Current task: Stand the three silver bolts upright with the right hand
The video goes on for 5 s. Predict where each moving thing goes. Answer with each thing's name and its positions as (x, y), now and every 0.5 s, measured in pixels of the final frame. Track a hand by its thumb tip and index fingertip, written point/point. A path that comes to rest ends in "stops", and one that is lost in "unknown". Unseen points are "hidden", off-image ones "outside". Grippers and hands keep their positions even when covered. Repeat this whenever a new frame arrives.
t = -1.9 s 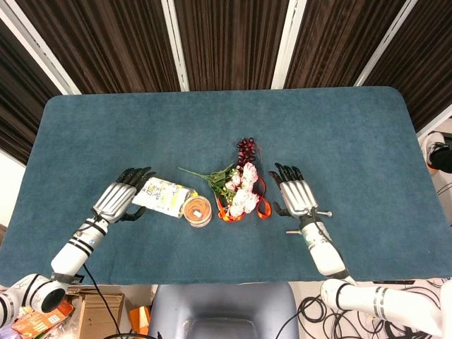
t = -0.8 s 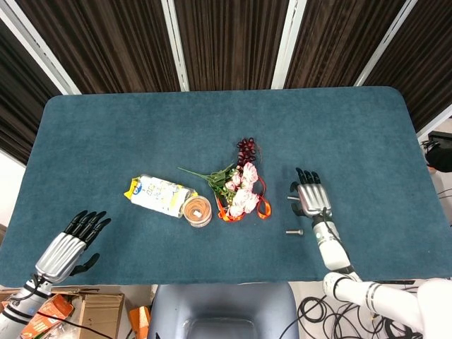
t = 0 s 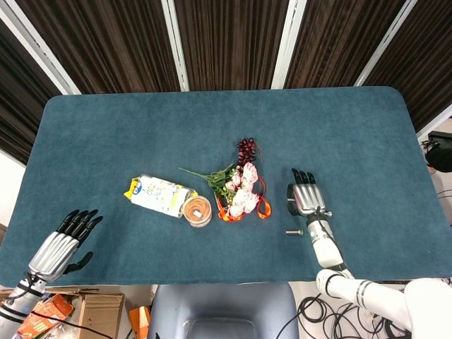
right robot hand: (289, 202)/(289, 198) (289, 202)/(290, 198) (290, 198)/(291, 194) (293, 197)/(294, 193) (299, 197)/(299, 193) (304, 199)/(305, 193) (321, 211)/(321, 200) (320, 215)/(320, 205) (317, 215)/(316, 209) stops

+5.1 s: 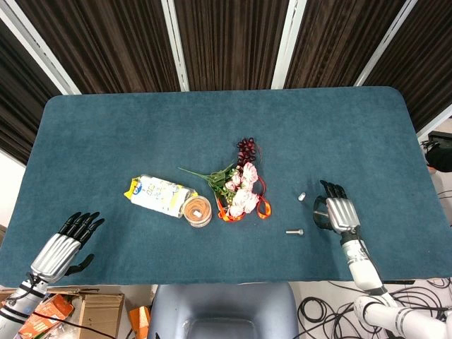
right robot hand: (315, 214)/(315, 210) (323, 214)/(324, 209) (326, 216)/(326, 208) (323, 220)/(320, 207) (299, 233)/(294, 221) (287, 236)/(282, 225) (286, 236)/(283, 227) (287, 235)/(285, 230) (286, 236)/(285, 231) (291, 234)/(290, 229) (300, 232)/(299, 227)

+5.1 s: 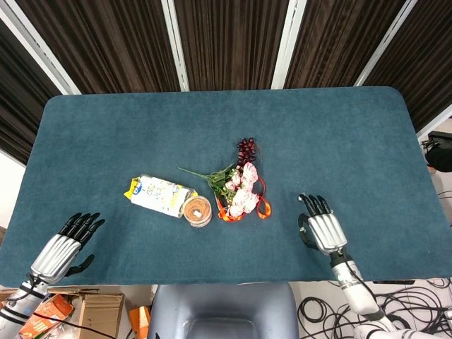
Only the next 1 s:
left robot hand: (93, 255)/(105, 220) (93, 255)/(105, 220) (82, 260)/(89, 224)
right robot hand: (302, 232)/(301, 227) (305, 232)/(303, 222) (332, 241)/(328, 214)

